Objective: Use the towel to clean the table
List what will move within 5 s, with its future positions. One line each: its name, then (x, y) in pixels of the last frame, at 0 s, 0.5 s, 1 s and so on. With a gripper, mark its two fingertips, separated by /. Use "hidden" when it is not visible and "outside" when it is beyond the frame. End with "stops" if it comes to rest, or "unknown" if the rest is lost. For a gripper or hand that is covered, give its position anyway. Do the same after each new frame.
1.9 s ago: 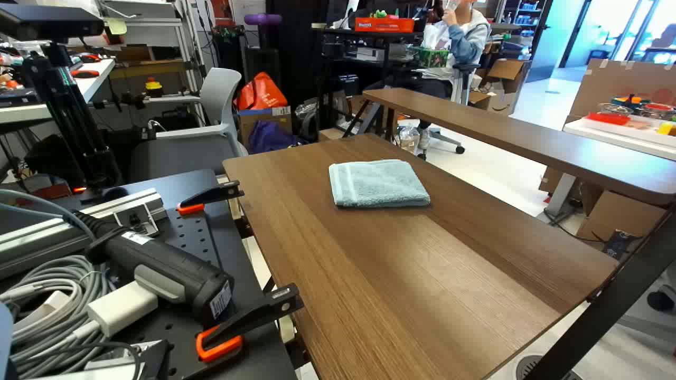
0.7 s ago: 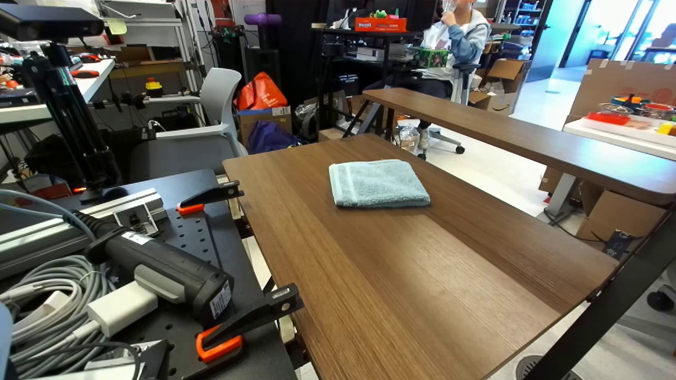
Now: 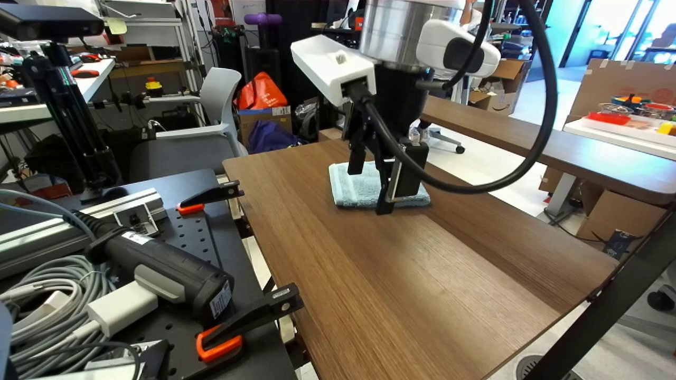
light blue folded towel: (378, 184) (378, 184) (378, 184) (377, 183) (377, 183) (407, 206) (414, 213) (414, 213) (425, 217) (463, 239) (485, 263)
gripper: (382, 212)/(355, 176) (390, 203)/(362, 166) (389, 179)/(360, 150) (383, 177)/(359, 153) (376, 194)/(356, 173) (401, 220)/(380, 194) (409, 235)/(387, 206) (408, 235)/(387, 206) (408, 230)/(386, 203) (462, 255)/(437, 225) (489, 286)/(457, 250)

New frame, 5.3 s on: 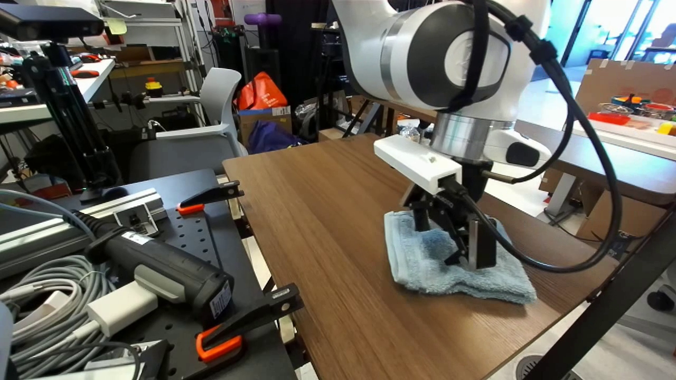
light blue folded towel: (456, 255) (390, 257) (325, 207) (318, 181) (335, 175) (346, 169) (362, 166) (384, 169) (445, 193) (487, 217) (480, 223)
gripper: (450, 279)/(416, 245) (394, 274)/(351, 243) (324, 219)/(290, 200) (322, 194)/(292, 177) (338, 191)/(310, 174) (351, 188)/(328, 166) (354, 176)/(334, 155) (384, 184)/(363, 162) (443, 214)/(418, 188) (493, 238)/(460, 212) (480, 245)/(446, 219)

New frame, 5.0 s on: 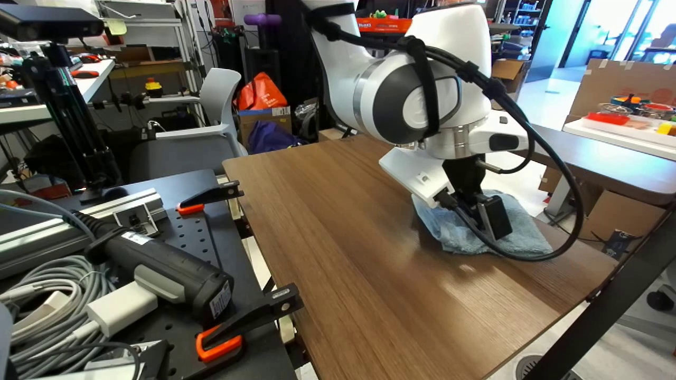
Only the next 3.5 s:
light blue folded towel: (480, 223) (397, 220) (349, 222) (371, 273) (398, 346) (383, 302) (363, 226) (365, 199)
gripper: (480, 245)/(446, 219) (382, 238)/(353, 213) (348, 239)/(320, 214) (368, 283)/(338, 251) outside/(358, 341) (383, 355)/(354, 300) (352, 234)/(335, 205) (366, 208)/(346, 182)

